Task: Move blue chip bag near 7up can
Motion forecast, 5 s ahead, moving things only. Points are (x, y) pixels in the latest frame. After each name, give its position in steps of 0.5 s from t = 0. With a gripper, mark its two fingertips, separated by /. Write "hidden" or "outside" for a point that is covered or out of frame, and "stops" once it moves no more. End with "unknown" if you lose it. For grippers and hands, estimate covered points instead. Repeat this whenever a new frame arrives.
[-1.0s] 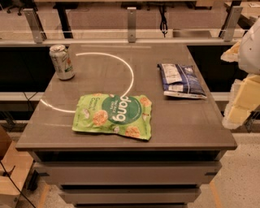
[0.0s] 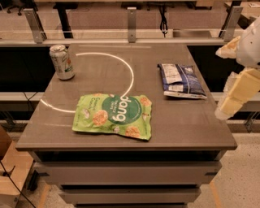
blue chip bag: (182, 81) (182, 81) (182, 81) (182, 81) (182, 81) (182, 81) (182, 81) (181, 81) (181, 80) (178, 74) (173, 65)
robot gripper with yellow fingers: (220, 116)/(217, 53) (211, 106)/(212, 49) (203, 95)/(207, 45) (194, 93)/(202, 48) (186, 90)/(198, 50) (179, 91)/(193, 55) (173, 96)/(186, 64) (171, 100)/(181, 74) (169, 97)/(175, 84) (170, 82)/(175, 70) (168, 70)/(172, 59)

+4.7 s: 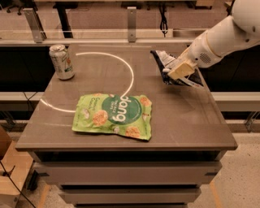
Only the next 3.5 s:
blue chip bag: (176, 70) (172, 62) (165, 59) (140, 57) (118, 61) (98, 67) (89, 71) (90, 75)
robot gripper with yellow fingers: (170, 76)/(174, 65) (167, 68)/(172, 56) (161, 65)/(165, 54) (136, 63)/(141, 51) (115, 67)/(120, 55) (95, 73)/(100, 61) (85, 76)/(90, 64) (85, 86)/(92, 58)

